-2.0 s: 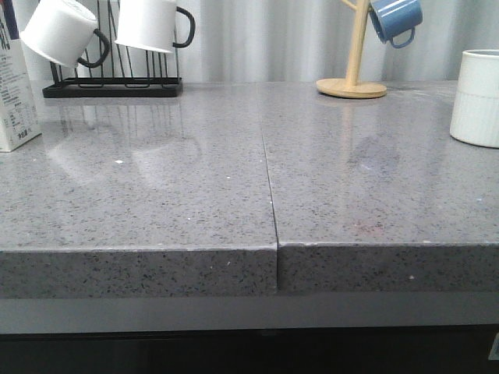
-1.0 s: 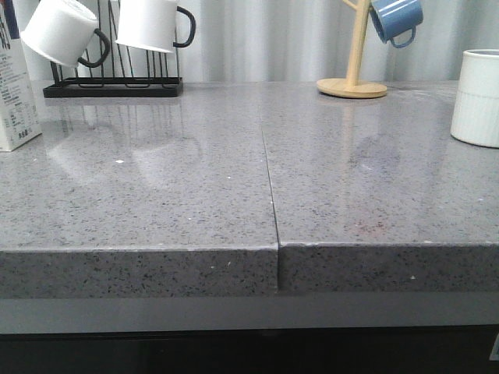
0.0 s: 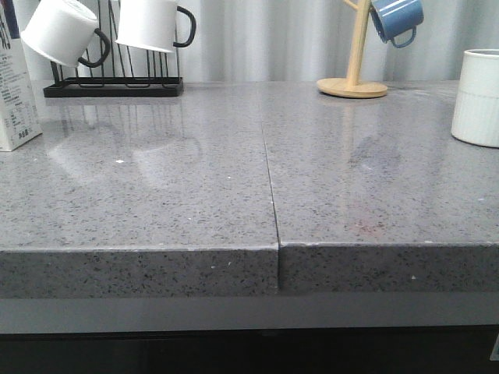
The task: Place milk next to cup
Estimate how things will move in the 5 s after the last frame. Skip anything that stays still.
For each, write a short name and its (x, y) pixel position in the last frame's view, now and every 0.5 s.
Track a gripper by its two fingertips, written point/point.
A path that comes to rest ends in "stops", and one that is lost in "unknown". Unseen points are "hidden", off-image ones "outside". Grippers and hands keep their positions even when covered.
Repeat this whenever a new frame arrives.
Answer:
white ribbed HOME mug: (485, 98) (485, 98) (485, 98) (485, 98) (485, 98) (470, 78) (455, 59) (386, 67) (318, 86) (277, 97) (277, 97)
robot's right gripper: outside outside outside outside outside outside outside (391, 45)/(394, 45) (316, 72)/(319, 73) (315, 89)/(318, 89) (307, 91)/(333, 91)

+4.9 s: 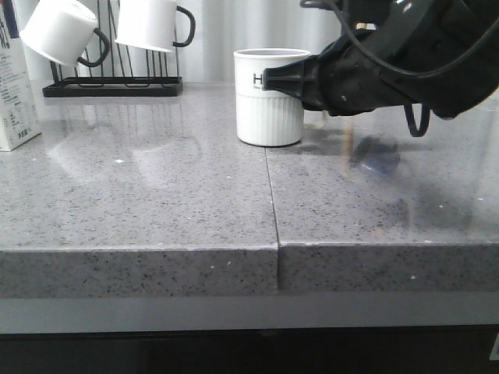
robot's right gripper: (304, 89)/(329, 90) (327, 77)/(357, 78) outside/(467, 0) outside stops

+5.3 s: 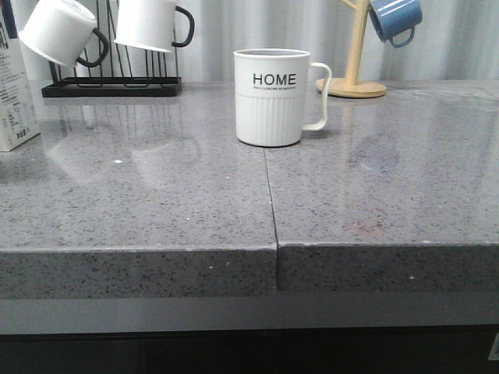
blue and white milk carton: (11, 78) (10, 78) (9, 77) (5, 76) (27, 53) (79, 45) (138, 54) (188, 65) (190, 68) stops
robot's left gripper: outside outside outside outside outside outside outside (187, 1)/outside outside outside outside

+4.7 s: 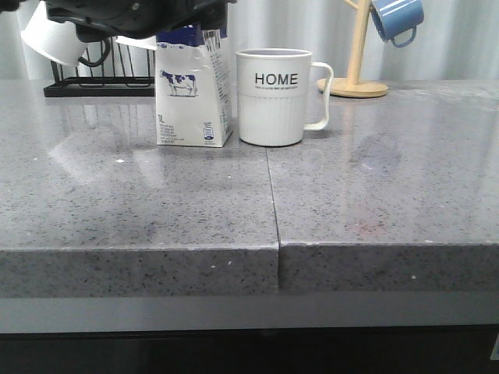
robot's left gripper: (154, 2)/outside outside outside outside stops

